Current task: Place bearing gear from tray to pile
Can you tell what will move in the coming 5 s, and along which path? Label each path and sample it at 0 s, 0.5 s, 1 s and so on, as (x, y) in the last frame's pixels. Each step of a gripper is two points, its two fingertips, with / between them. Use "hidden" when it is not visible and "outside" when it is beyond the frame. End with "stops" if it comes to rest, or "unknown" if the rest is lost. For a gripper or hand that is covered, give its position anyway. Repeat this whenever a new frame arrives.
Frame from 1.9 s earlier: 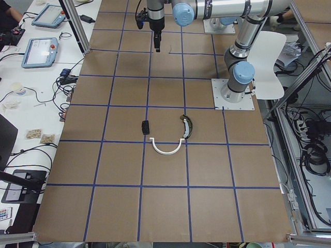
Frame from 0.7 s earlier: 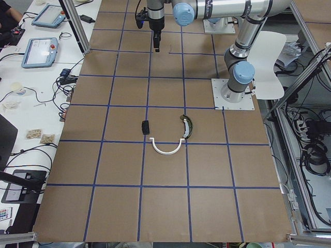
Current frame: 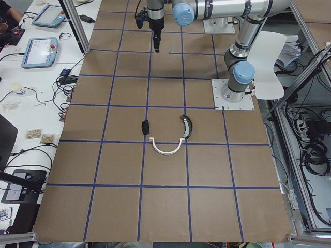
robot's left gripper: (158, 52)/(159, 42) (158, 53)/(159, 42) (158, 53)/(159, 42) (158, 53)/(159, 42) (158, 53)/(159, 42) (158, 53)/(159, 43) (157, 54)/(159, 43) (155, 54)/(157, 43) (151, 57)/(152, 46) (149, 53)/(151, 43) (152, 54)/(155, 45)
robot's right gripper: outside outside outside outside outside (152, 6)/(151, 5) (155, 34)/(155, 33) (163, 51)/(164, 50) (154, 44)/(155, 39) (149, 8)/(149, 2) outside

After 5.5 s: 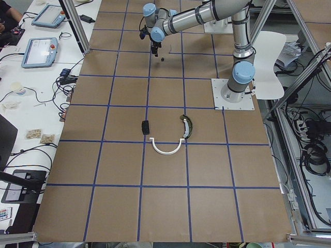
small black bearing gear: (162, 59) (162, 59) (162, 59) (162, 59) (162, 59) (160, 61) (148, 73) (140, 88) (153, 120) (158, 125) (163, 129)
small black bearing gear: hidden hidden hidden hidden hidden hidden hidden (154, 18) (160, 45) (161, 51) (161, 56)
robot's left gripper: (157, 57)/(160, 48) (161, 61)/(165, 52) (162, 63)/(165, 55) (162, 63)/(164, 57) (163, 62)/(164, 59) (160, 61)/(161, 59) (149, 65)/(149, 63) (140, 88)/(140, 85) (154, 121)/(153, 117) (163, 128)/(163, 125) (164, 129)/(163, 126)
robot's right gripper: outside outside outside outside outside outside outside (154, 17)/(154, 16) (161, 46)/(161, 44) (160, 52)/(160, 47) (148, 24)/(148, 16)

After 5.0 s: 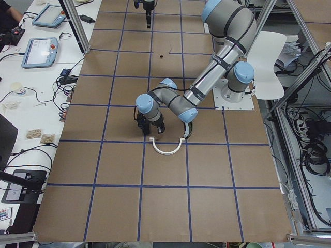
small black bearing gear: (161, 56) (161, 56) hidden hidden (161, 56) (161, 56) (161, 56) (161, 56) (161, 56) (158, 60) (151, 68)
robot's left gripper: (164, 129)/(163, 126) (164, 131)/(163, 124) (153, 124)/(152, 111) (138, 86)/(141, 74) (147, 61)/(149, 52) (155, 58)/(157, 49) (158, 59)/(161, 51) (160, 59)/(163, 52) (161, 59)/(163, 54) (161, 58)/(162, 55) (156, 58)/(157, 55)
robot's right gripper: (149, 28)/(149, 21) outside outside outside outside stops

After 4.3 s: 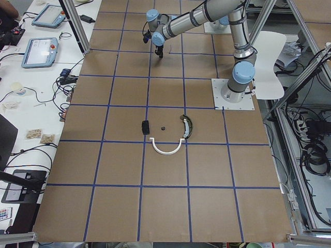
small black bearing gear: (161, 56) (154, 64) (148, 72) (147, 85) (153, 103) (159, 121) (161, 125) stops
robot's left gripper: (161, 58)/(162, 55) (160, 57)/(161, 54) (148, 65)/(149, 63) (146, 92)/(146, 89) (154, 118)/(154, 115) (160, 126)/(160, 123) (162, 126)/(162, 123) (162, 127)/(163, 121) (160, 128)/(160, 115) (144, 101)/(146, 89) (143, 64)/(146, 52)

